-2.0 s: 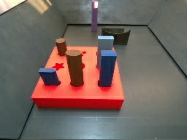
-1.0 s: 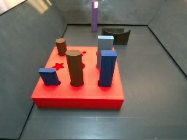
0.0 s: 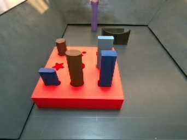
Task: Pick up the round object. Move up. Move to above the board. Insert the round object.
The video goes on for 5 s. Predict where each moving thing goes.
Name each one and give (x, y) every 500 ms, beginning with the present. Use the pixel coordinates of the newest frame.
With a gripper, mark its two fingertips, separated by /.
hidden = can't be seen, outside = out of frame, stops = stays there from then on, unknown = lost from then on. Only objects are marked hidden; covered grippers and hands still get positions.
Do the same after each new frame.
purple cylinder: (94, 15) (94, 16) (96, 14) (93, 10) (89, 7) (87, 5) (87, 7) (87, 10) (86, 13) (86, 14) (84, 17)
gripper: (99, 4)/(92, 4) (99, 5)/(91, 4) (100, 2)/(93, 2) outside outside outside outside outside outside outside outside

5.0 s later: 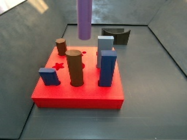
purple cylinder: (84, 17) (84, 24) (86, 27) (87, 27) (85, 31) (84, 37) (83, 38) (82, 39) (81, 40) stops
gripper: outside outside outside (97, 3)/(80, 2) (95, 11)/(79, 10) (94, 18)/(79, 17) (93, 20)/(78, 19) (92, 22)/(77, 20) (91, 23)/(76, 22) stops

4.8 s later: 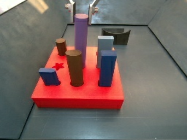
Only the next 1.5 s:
gripper: (90, 24)/(76, 22) (90, 24)/(75, 22) (90, 25)/(75, 23) (89, 34)/(75, 32)

